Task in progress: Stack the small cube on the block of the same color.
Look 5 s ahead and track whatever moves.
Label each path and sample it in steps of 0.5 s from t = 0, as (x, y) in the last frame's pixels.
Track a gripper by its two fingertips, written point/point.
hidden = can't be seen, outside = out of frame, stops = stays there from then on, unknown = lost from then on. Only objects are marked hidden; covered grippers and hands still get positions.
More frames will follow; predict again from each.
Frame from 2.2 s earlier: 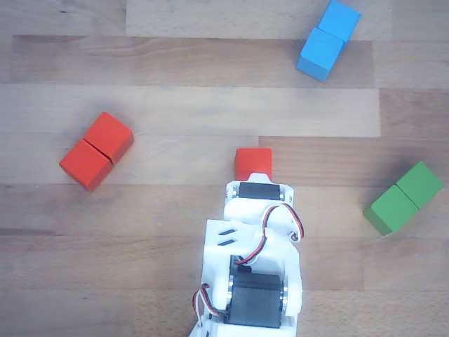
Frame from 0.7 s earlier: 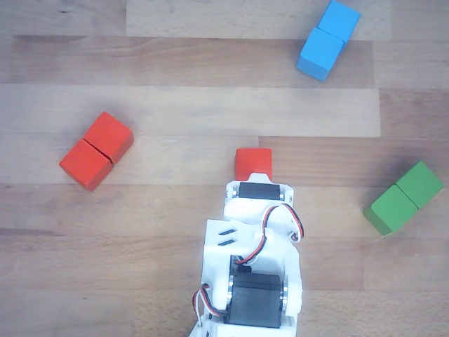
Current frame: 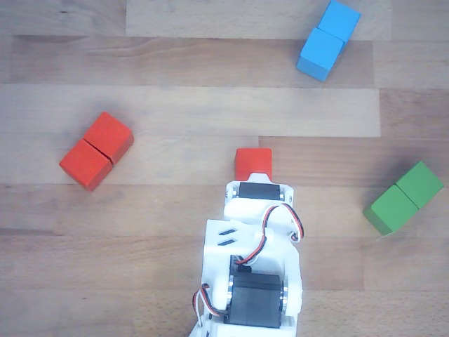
white robot gripper: (258, 180)/(258, 187) (258, 180)/(258, 187) (261, 172)/(261, 179) (263, 163)/(263, 170) (262, 151)/(261, 158) (254, 160)/(253, 167) (241, 156)/(241, 167) (240, 156)/(241, 181) (239, 145)/(241, 179) (247, 144)/(247, 185) (249, 139)/(249, 188)

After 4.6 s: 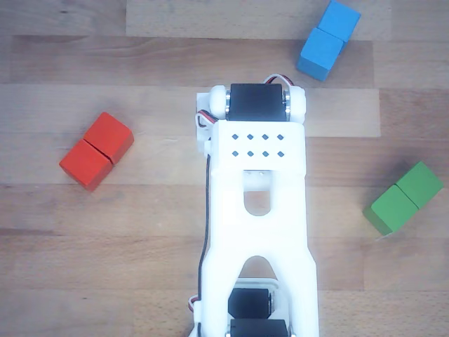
white robot gripper: (248, 144)/(248, 186) (250, 138)/(249, 188) (249, 139)/(249, 189) (249, 140)/(248, 189) (250, 139)/(249, 186) (257, 143)/(255, 184) (257, 150)/(255, 180) (257, 146)/(255, 177) (259, 132)/(257, 165) (253, 129)/(251, 163) (239, 99)/(241, 135)

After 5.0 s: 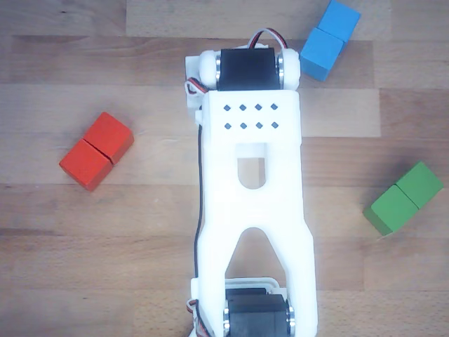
white robot gripper: (239, 99)/(241, 135) (182, 108)/(192, 141) (125, 117)/(142, 148) (87, 118)/(109, 148) (76, 111)/(98, 140) (81, 111)/(101, 139) (84, 116)/(104, 144) (88, 121)/(107, 148) (83, 116)/(107, 148) (79, 110)/(107, 148) (100, 103)/(123, 141)

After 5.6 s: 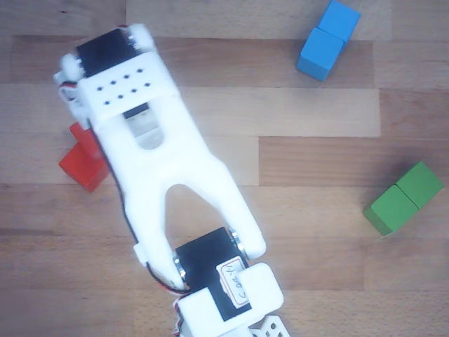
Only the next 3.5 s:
white robot gripper: (124, 93)/(141, 133) (202, 77)/(208, 118) (265, 66)/(263, 108) (257, 133)/(261, 156) (256, 166)/(256, 175) (258, 175)/(258, 183) (259, 180)/(259, 187) (259, 180)/(259, 187)

